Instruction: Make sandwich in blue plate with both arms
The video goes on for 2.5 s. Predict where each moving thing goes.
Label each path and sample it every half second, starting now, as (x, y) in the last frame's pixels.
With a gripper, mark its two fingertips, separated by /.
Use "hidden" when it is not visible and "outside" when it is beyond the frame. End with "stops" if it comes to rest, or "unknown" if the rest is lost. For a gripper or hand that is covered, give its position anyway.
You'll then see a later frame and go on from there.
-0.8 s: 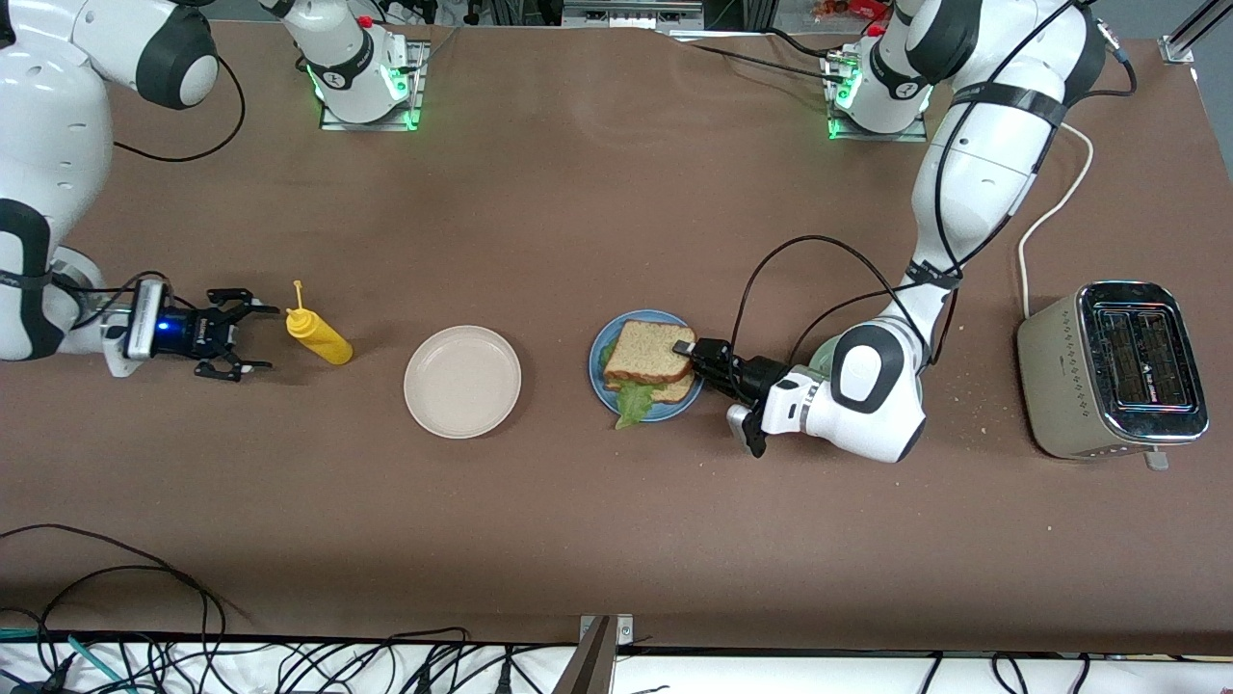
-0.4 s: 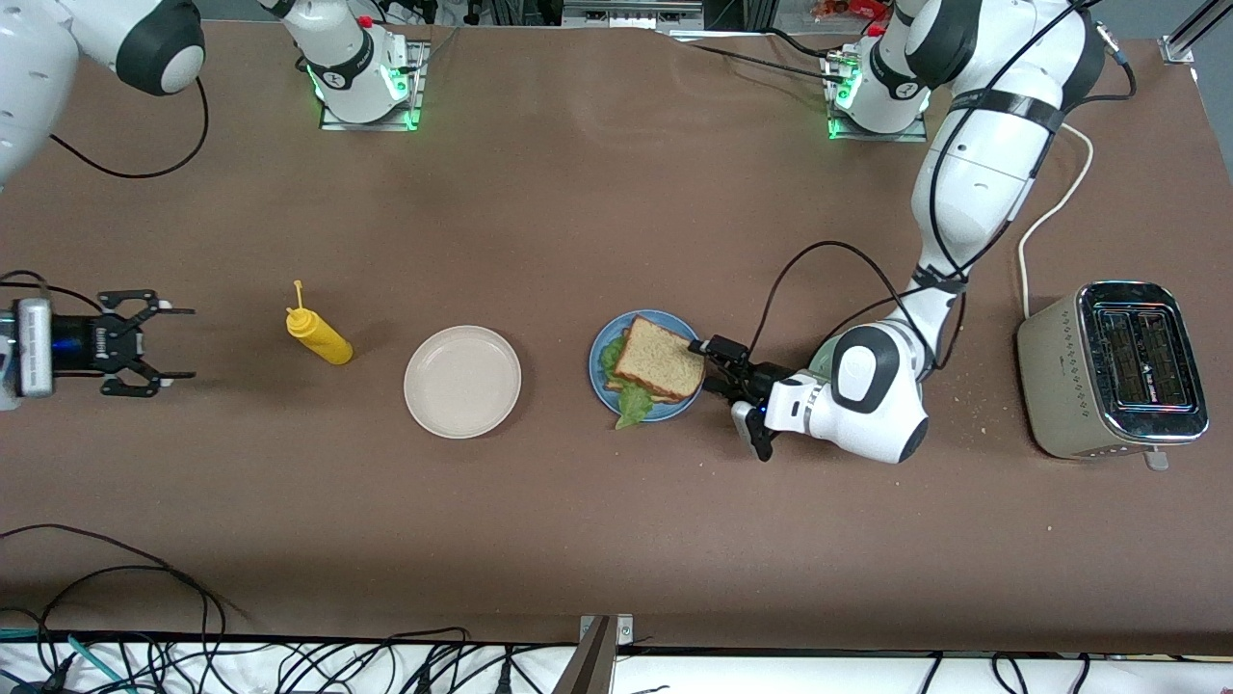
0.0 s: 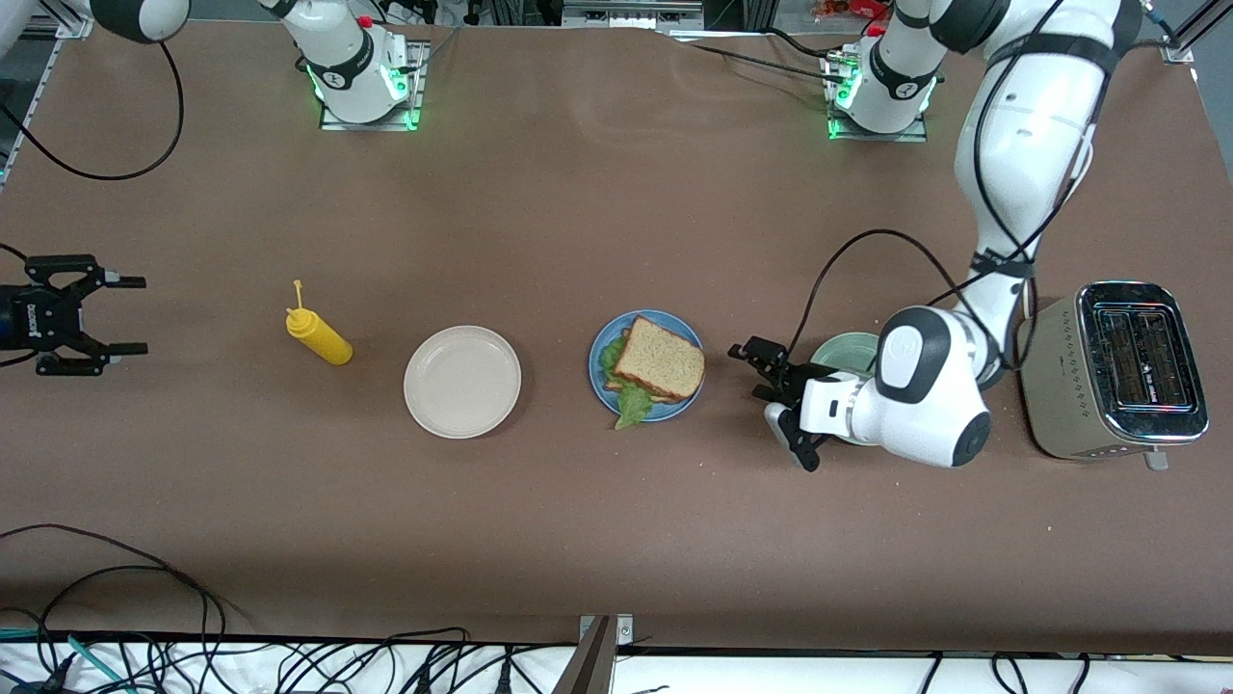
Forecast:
robot's left gripper: (730, 350)/(752, 388) (824, 308)/(871, 347) (934, 282)/(1007, 311) (992, 247)/(1068, 263) (984, 222)/(1059, 238) (983, 227)/(1058, 242)
robot's right gripper: (151, 346)/(150, 286) (142, 292)/(171, 250) (138, 301)/(203, 278) (170, 292)/(240, 285) (173, 286)/(244, 284) (158, 273)/(230, 277)

